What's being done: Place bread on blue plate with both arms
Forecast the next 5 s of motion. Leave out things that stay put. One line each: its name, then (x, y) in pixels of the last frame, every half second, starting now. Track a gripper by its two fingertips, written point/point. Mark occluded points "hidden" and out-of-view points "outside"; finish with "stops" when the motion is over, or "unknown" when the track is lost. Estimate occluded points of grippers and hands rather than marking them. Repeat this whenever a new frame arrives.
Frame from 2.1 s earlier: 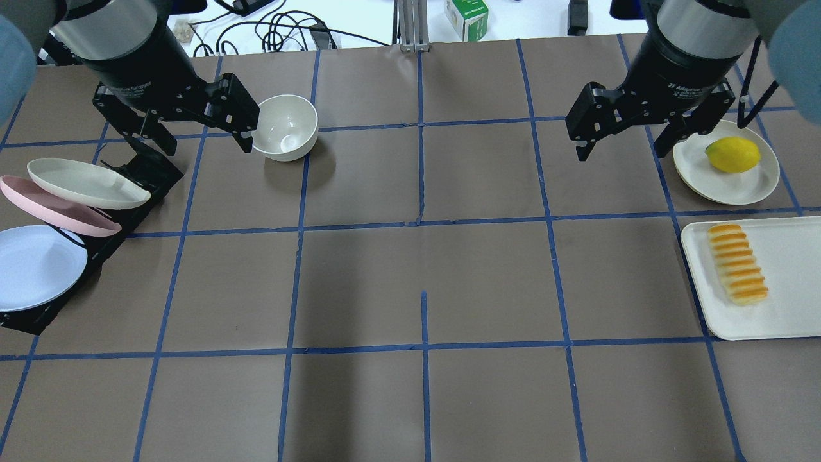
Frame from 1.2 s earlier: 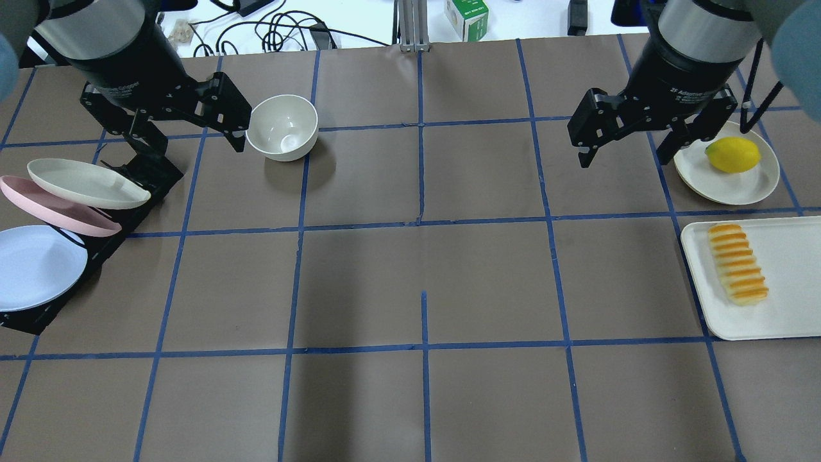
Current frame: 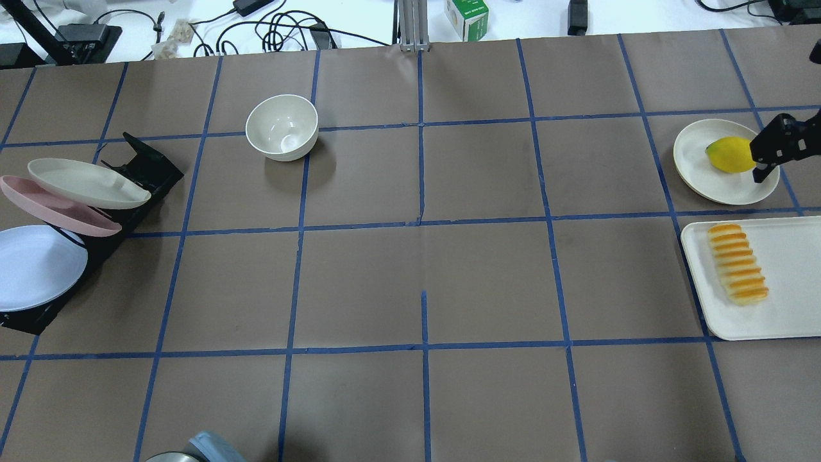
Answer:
striped bread: (738, 263) (738, 263) (738, 263) (738, 263) (738, 263) (738, 263) (738, 263) (744, 257) (761, 241) (774, 219) (772, 193)
blue plate: (29, 268) (29, 268) (29, 268) (29, 268) (29, 268) (29, 267) (29, 262) (24, 261) (11, 271) (29, 270) (132, 245)
robot's left gripper: outside outside outside outside outside outside outside outside outside outside (68, 256)/(68, 256)
robot's right gripper: (758, 178)/outside (750, 214)/(813, 220) (733, 228)/(790, 234) (720, 241)/(774, 244) (717, 248)/(769, 247) (713, 253)/(763, 253) (710, 257)/(759, 257) (722, 260)/(741, 260) (742, 244)/(752, 245) (764, 218)/(770, 218) (763, 188)/(770, 188)

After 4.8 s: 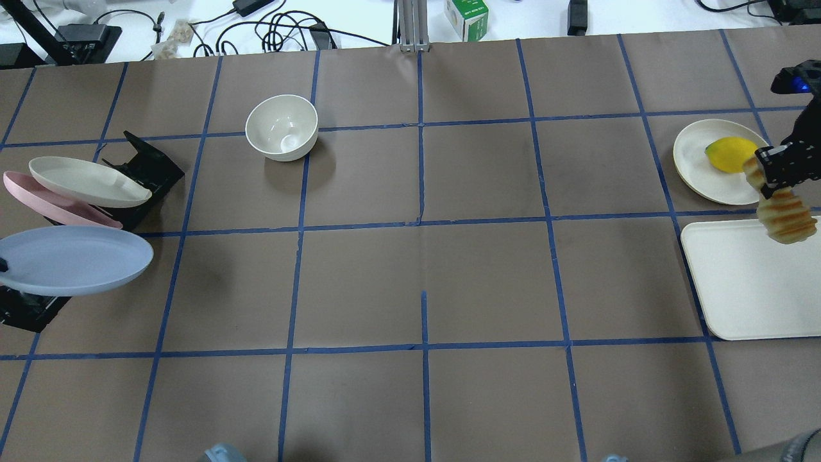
striped bread: (779, 199) (749, 182) (681, 171) (606, 176) (545, 186) (498, 202) (460, 224) (422, 246) (412, 250) (409, 249) (405, 248)
blue plate: (71, 259) (254, 220) (381, 206) (420, 230) (421, 236) stops
robot's left gripper: (0, 273)/(0, 273) (200, 228)/(200, 228) (333, 216)/(333, 216) (376, 237)/(376, 237) (357, 230)/(374, 221) (280, 181)/(330, 162) (165, 157)/(233, 154) (172, 158)/(240, 160) (167, 138)/(235, 140) (171, 135)/(238, 137) (174, 137)/(241, 137)
robot's right gripper: (767, 195)/(774, 194) (738, 176)/(746, 176) (674, 167)/(681, 167) (600, 173)/(607, 173) (547, 184)/(554, 184) (468, 191)/(475, 191) (419, 210)/(425, 211) (411, 234)/(417, 234) (407, 246)/(426, 247) (394, 235)/(436, 238) (413, 207)/(462, 212)

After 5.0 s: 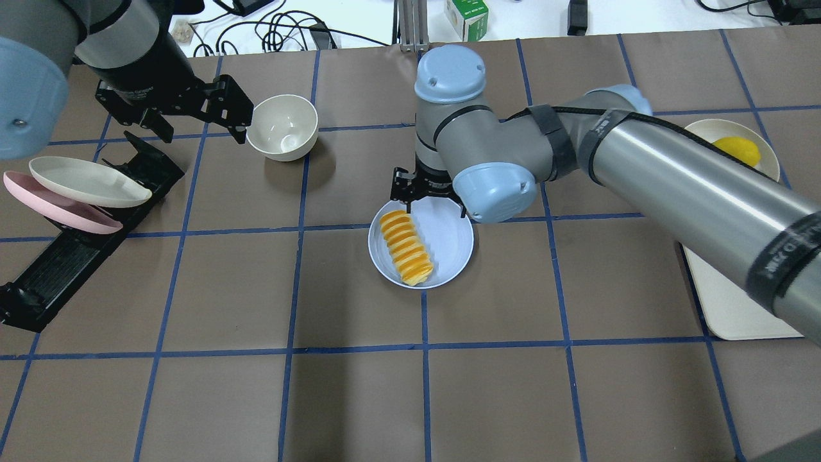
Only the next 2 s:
robot's left gripper: (173, 137)/(241, 137) (188, 133)/(254, 127) (188, 132)/(254, 125) (182, 132)/(248, 127) (178, 133)/(246, 129)
robot's right gripper: (411, 209)/(460, 214) (486, 164)/(542, 169) (555, 123)/(620, 133) (565, 132)/(632, 138) (565, 133)/(634, 137)

